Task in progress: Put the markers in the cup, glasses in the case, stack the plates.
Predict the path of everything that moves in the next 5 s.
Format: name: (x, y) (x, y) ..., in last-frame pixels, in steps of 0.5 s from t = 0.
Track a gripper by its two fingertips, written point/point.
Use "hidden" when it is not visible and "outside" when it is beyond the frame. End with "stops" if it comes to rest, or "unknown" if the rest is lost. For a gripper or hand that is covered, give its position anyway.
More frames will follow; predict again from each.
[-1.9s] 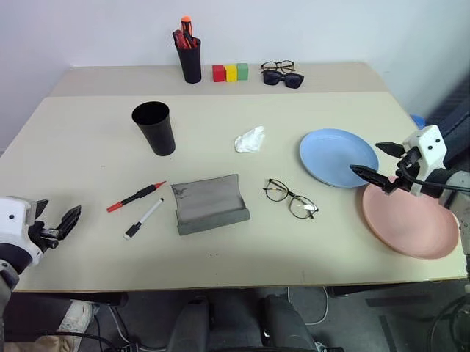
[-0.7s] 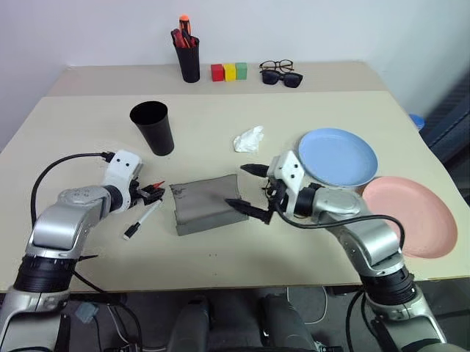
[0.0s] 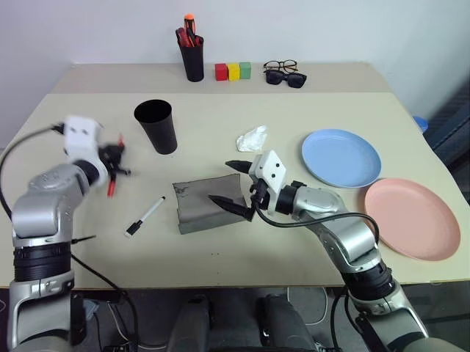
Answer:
red and black marker: (115, 166) (124, 65) hidden (146, 130) (156, 129) stops
white marker with black cap: (143, 219) (143, 219) (143, 219) (131, 224) (137, 221) (137, 219) (138, 162) (139, 105) hidden hidden hidden
gray glasses case: (209, 205) (209, 205) (205, 205) (198, 208) (205, 205) (205, 205) (205, 205) (205, 205) (205, 205) (205, 205) (208, 198)
blue plate: (339, 157) (339, 157) (333, 155) (325, 152) (333, 155) stops
pink plate: (410, 217) (410, 217) (404, 213) (397, 208) (404, 213) (404, 213) (407, 215) (409, 217) (410, 217) (405, 214) (404, 213)
crumpled white tissue: (250, 140) hidden hidden (237, 139) (245, 139) (245, 139) hidden hidden (245, 139) stops
left gripper: (117, 146)/(124, 147) (116, 36)/(123, 37) (128, 68)/(152, 67) (105, 111)/(142, 128) (128, 199)/(156, 212) (141, 205)/(148, 208) (138, 149)/(146, 150) (135, 93)/(143, 93) (122, 67)/(151, 73) (183, 170)/(198, 196) (205, 207)/(210, 218)
right gripper: (208, 196)/(225, 163) (192, 150)/(218, 123) (194, 147)/(221, 121) (197, 149)/(222, 120) (201, 169)/(220, 136) (196, 175)/(215, 142) (190, 159)/(213, 127) (184, 142)/(211, 112) (196, 146)/(221, 115) (236, 159)/(258, 129) (245, 163)/(268, 133)

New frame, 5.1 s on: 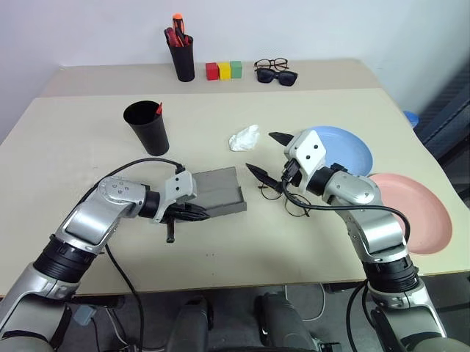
thin round-framed glasses: (286, 198) (286, 198) (286, 198) (286, 198) (290, 194) (293, 189) (208, 164) (214, 197) (215, 201) (209, 202) hidden
gray glasses case: (209, 196) (212, 193) (212, 193) (212, 193) (212, 193) (212, 193) (212, 193) (212, 193) (218, 192) (211, 196) (208, 215)
left gripper: (206, 210)/(211, 216) (214, 200)/(215, 219) (190, 182)/(197, 199) (201, 199)/(207, 217) (204, 199)/(211, 216) (204, 196)/(211, 214) (139, 193)/(152, 204) (140, 194)/(154, 206) (166, 158)/(170, 161) (211, 162)/(213, 165) (209, 198)/(211, 202)
right gripper: (245, 164)/(268, 133) (264, 178)/(286, 150) (275, 197)/(296, 172) (283, 199)/(297, 185) (290, 191)/(295, 186) (291, 189)/(295, 183) (211, 162)/(214, 158) (217, 194)/(218, 189) (212, 188)/(217, 161) (237, 188)/(250, 161) (251, 184)/(266, 161)

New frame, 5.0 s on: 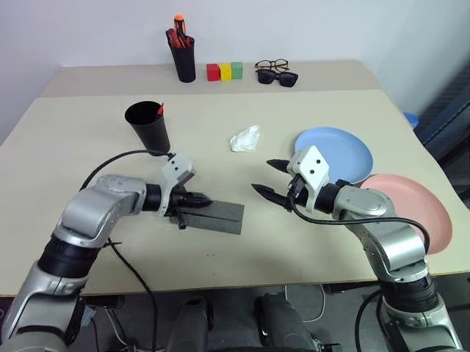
blue plate: (333, 155) (339, 157) (344, 155) (384, 192) (417, 221) (417, 222) (412, 218) (416, 220) stops
pink plate: (404, 213) (410, 217) (414, 224) (414, 224) (414, 224) (414, 224) (410, 219) (413, 222) stops
crumpled white tissue: (245, 139) (250, 140) (250, 140) (250, 140) (250, 140) (250, 140) (243, 141) (283, 139) (334, 139) (389, 213) (393, 216)
left gripper: (209, 198)/(211, 202) (212, 198)/(214, 202) (224, 188)/(227, 191) (235, 180)/(237, 183) (239, 174)/(241, 177) (185, 170)/(187, 173) (175, 174)/(177, 176) (192, 171)/(194, 173) (212, 167)/(214, 170) (231, 166)/(234, 169) (166, 168)/(169, 171)
right gripper: (251, 184)/(266, 161) (308, 181)/(318, 174) (314, 181)/(321, 173) (342, 208)/(357, 193) (349, 213)/(375, 190) (245, 157)/(264, 144) (236, 158)/(250, 142) (278, 152)/(287, 143) (332, 152)/(337, 148) (390, 209)/(396, 207) (322, 155)/(341, 142)

